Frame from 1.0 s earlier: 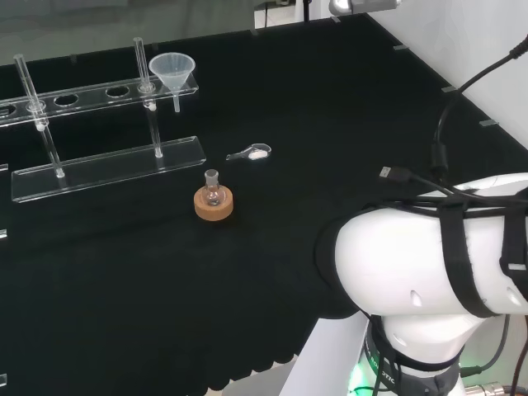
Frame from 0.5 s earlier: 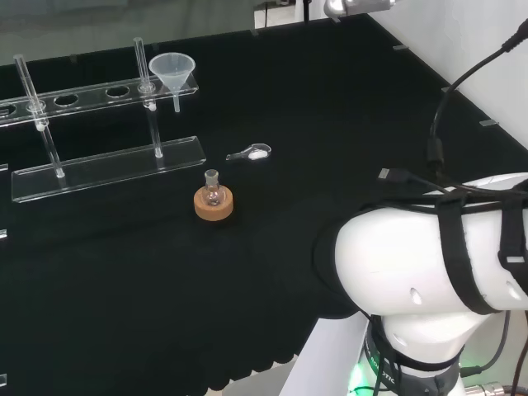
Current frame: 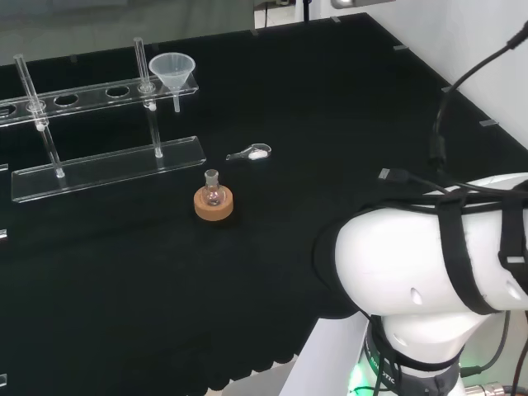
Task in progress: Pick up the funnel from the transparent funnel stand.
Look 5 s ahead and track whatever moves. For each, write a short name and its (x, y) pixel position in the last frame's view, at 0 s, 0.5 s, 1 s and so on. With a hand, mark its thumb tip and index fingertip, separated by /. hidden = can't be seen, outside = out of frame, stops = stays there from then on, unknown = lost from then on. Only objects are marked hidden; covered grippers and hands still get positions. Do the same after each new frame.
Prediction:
robot hand: outside outside outside (195, 20)/(205, 0) (175, 32)/(184, 6) (158, 51)/(170, 21) (153, 64)/(167, 32) (153, 72)/(167, 39) (154, 80)/(168, 46) (154, 87)/(168, 53) (170, 87)/(180, 50)

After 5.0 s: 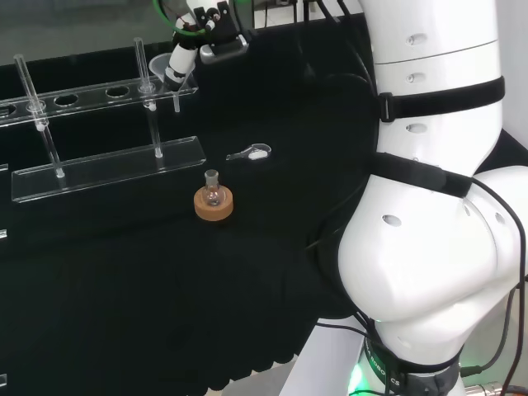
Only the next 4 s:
translucent plastic funnel: (173, 73) (173, 73) (172, 77) (172, 77) (172, 77) (172, 78) (174, 77) (168, 46) (162, 32)
robot hand: (170, 87)/(180, 50) (153, 89)/(167, 54) (162, 91)/(170, 55) (165, 87)/(171, 52) (165, 88)/(169, 53) (164, 93)/(168, 57) (167, 91)/(172, 56) (164, 67)/(167, 31) (161, 56)/(164, 19)

